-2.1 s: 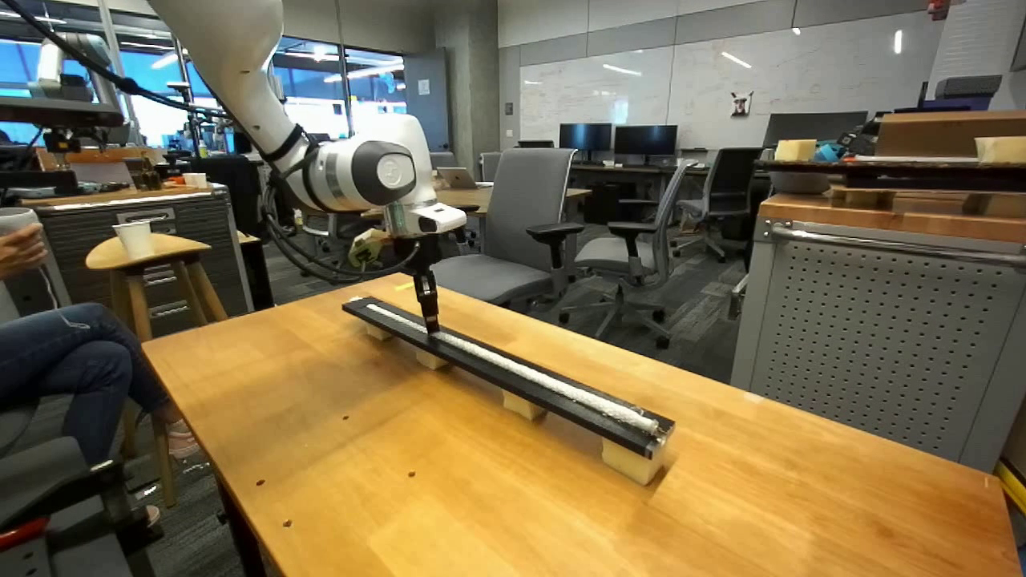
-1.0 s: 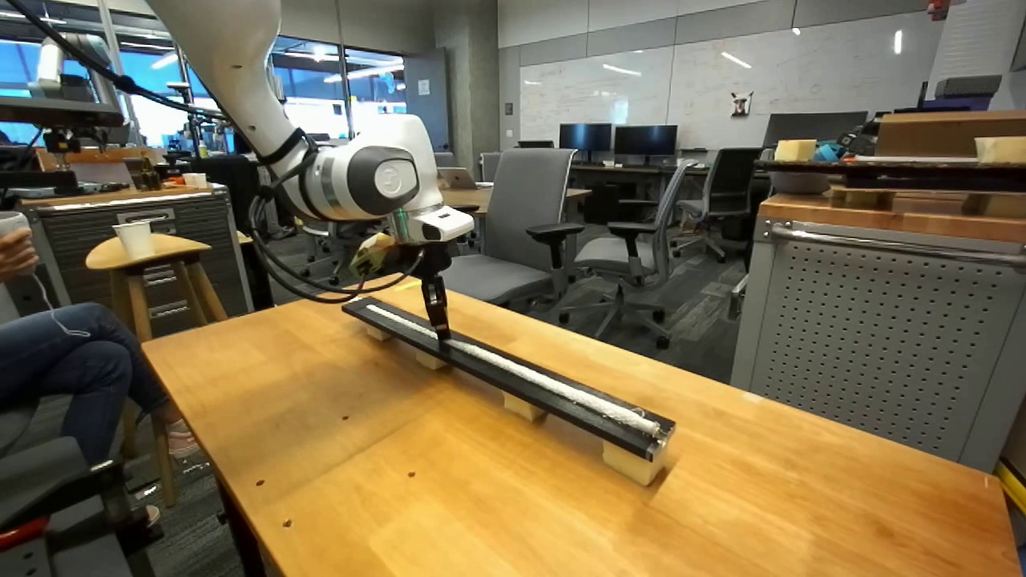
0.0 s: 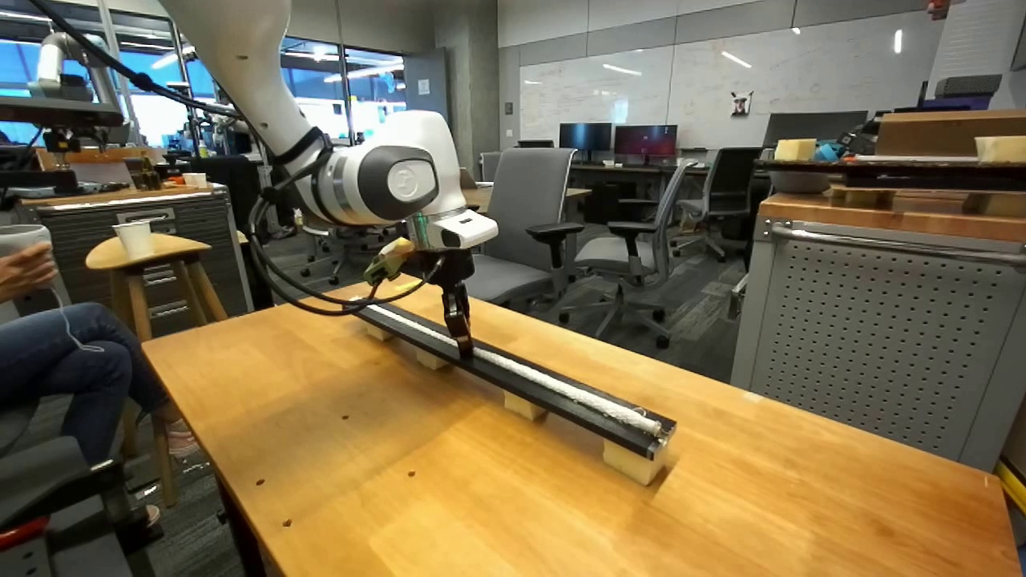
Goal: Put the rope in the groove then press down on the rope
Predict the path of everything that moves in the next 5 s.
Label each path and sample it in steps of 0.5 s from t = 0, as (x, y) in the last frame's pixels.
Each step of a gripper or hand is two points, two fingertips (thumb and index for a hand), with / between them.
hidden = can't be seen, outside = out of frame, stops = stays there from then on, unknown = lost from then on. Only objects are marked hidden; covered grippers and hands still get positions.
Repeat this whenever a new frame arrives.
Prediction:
human hand: (48, 244)/(53, 255) (40, 235)/(44, 248) (40, 222)/(46, 234) (44, 205)/(53, 216) (48, 189)/(59, 199) (47, 189)/(58, 197) (75, 197)/(83, 205) (101, 224)/(107, 236) (99, 226)/(106, 239) (106, 245)/(111, 256) (112, 264)/(117, 274)
gripper: (467, 353)/(467, 351) (473, 355)/(473, 353) (474, 356)/(474, 354) (464, 339)/(463, 337) (449, 330)/(445, 325) (453, 319)/(437, 311) (442, 312)/(431, 309) (460, 316)/(458, 315) (471, 340)/(468, 339) (481, 343)/(478, 342) (488, 352)/(485, 351)

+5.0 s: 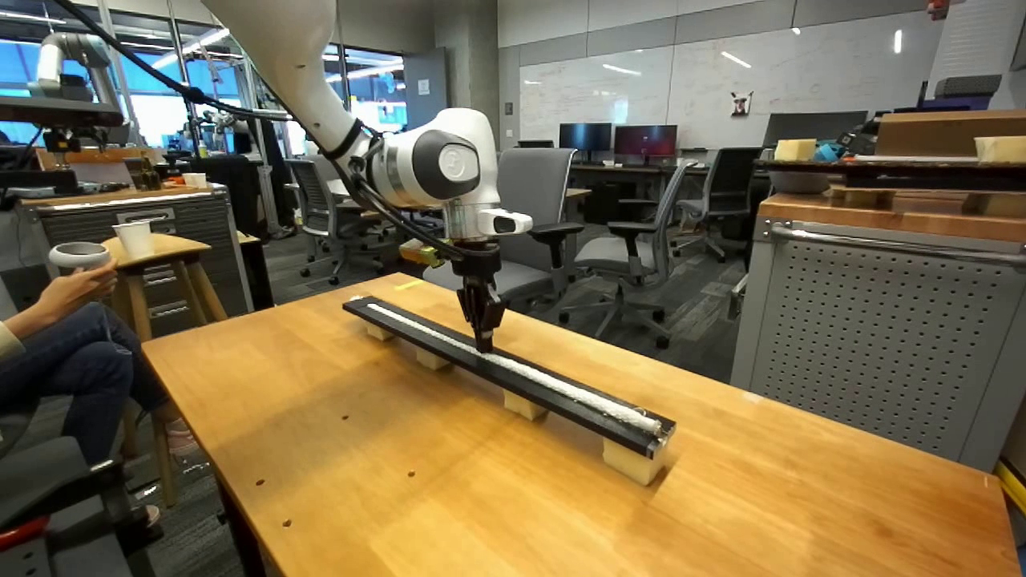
human hand: (112, 264)/(117, 274) (96, 252)/(99, 266) (74, 228)/(77, 240) (97, 246)/(102, 259) (109, 260)/(113, 272) (118, 272)/(121, 285) (123, 283)/(125, 296) (112, 290)/(113, 304) (107, 302)/(108, 315) (105, 310)/(106, 323) (111, 315)/(113, 328)
gripper: (488, 352)/(485, 351) (489, 353)/(487, 352) (489, 353)/(487, 351) (490, 353)/(488, 351) (495, 360)/(493, 358) (504, 364)/(501, 362) (519, 369)/(517, 367) (526, 372)/(524, 370) (535, 377)/(534, 375) (547, 384)/(546, 381) (559, 391)/(557, 388)

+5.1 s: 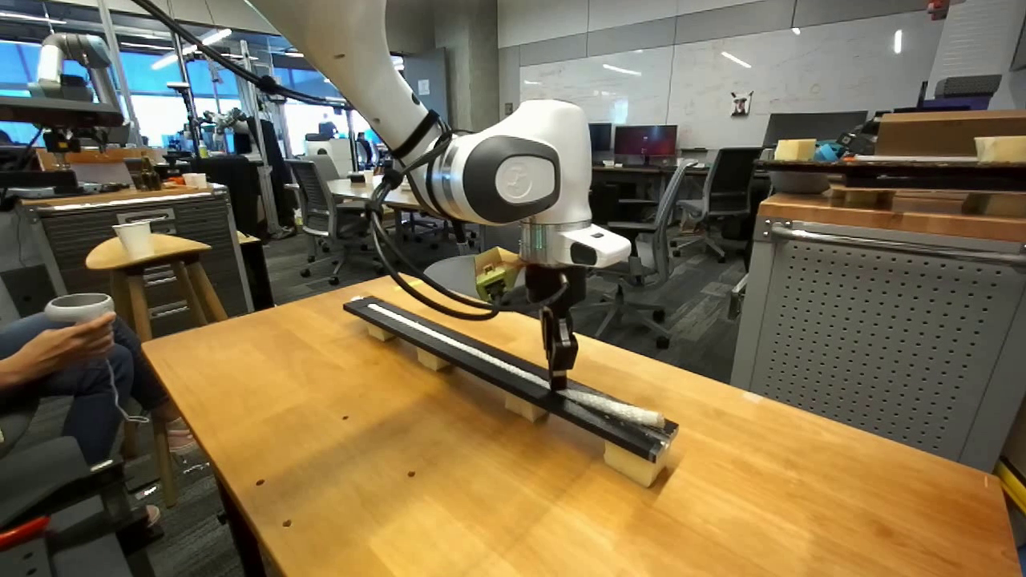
human hand: (112, 316)/(114, 329) (123, 315)/(124, 328) (114, 294)/(116, 307) (105, 278)/(109, 291) (119, 290)/(123, 302) (139, 314)/(140, 327) (146, 327)/(144, 340) (146, 332)/(144, 345) (137, 332)/(139, 344) (95, 276)/(99, 288) (63, 238)/(68, 251)
gripper: (560, 391)/(558, 388) (575, 402)/(574, 398) (588, 411)/(587, 407) (595, 395)/(594, 391) (603, 385)/(601, 381) (608, 401)/(607, 397) (611, 412)/(610, 409) (618, 415)/(617, 411) (628, 418)/(628, 414) (627, 416)/(627, 413) (569, 379)/(568, 375)

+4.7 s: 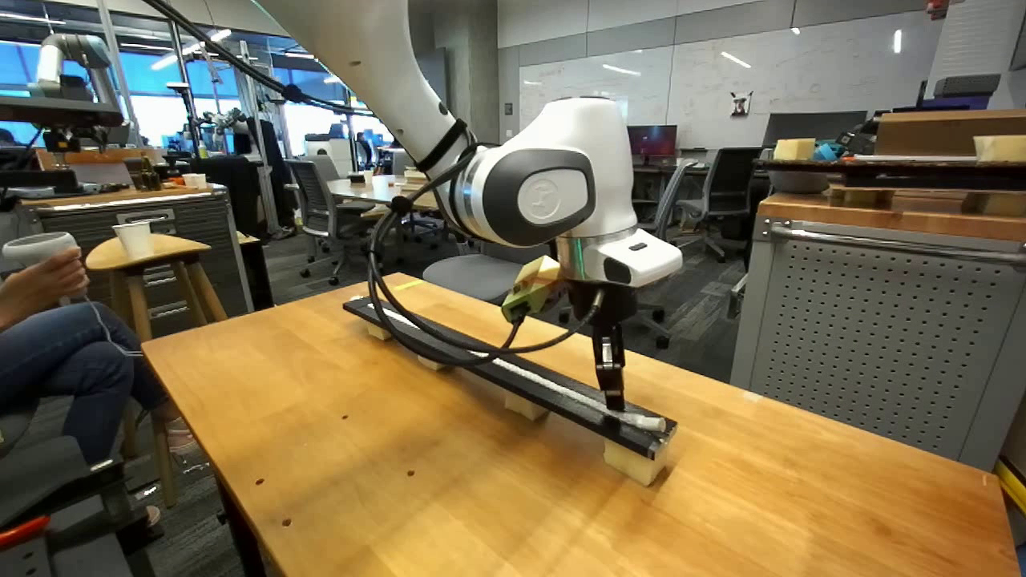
human hand: (77, 250)/(82, 263) (57, 231)/(61, 245) (36, 212)/(40, 227) outside (45, 202)/(53, 223) (71, 221)/(78, 239) (107, 248)/(113, 262) (121, 264)/(125, 277) (122, 274)/(125, 287) (130, 287)/(130, 301) (136, 301)/(136, 316)
gripper: (616, 410)/(616, 406) (548, 363)/(544, 355) (484, 339)/(469, 327) (456, 347)/(438, 335) (468, 351)/(449, 339) (534, 348)/(510, 340) (577, 347)/(558, 343) (596, 373)/(594, 373) (619, 392)/(615, 391) (642, 406)/(638, 404) (649, 423)/(645, 421)

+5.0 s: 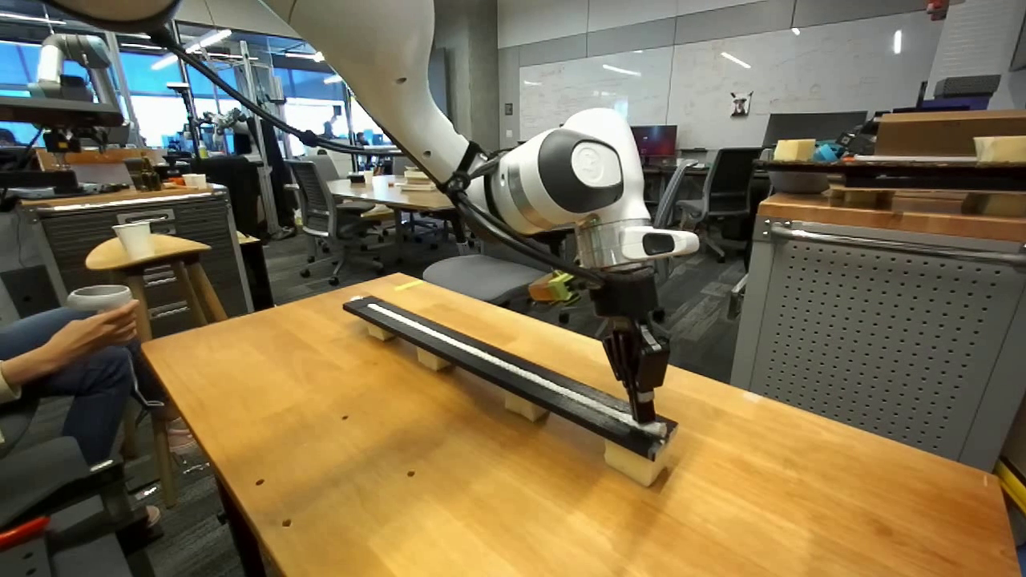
human hand: (136, 301)/(136, 316) (133, 329)/(132, 342) (132, 333)/(128, 346) (90, 297)/(93, 312) (66, 284)/(70, 300) (54, 276)/(59, 291) (88, 286)/(92, 299) (108, 297)/(111, 310) (111, 315)/(111, 328) (86, 273)/(90, 287) (62, 226)/(69, 242)
gripper: (649, 423)/(645, 421) (650, 431)/(647, 428) (654, 434)/(651, 432) (655, 431)/(652, 428) (660, 422)/(657, 419) (653, 428)/(650, 426) (656, 431)/(653, 428) (665, 431)/(662, 428) (664, 440)/(661, 437) (664, 439)/(661, 436) (643, 398)/(640, 396)

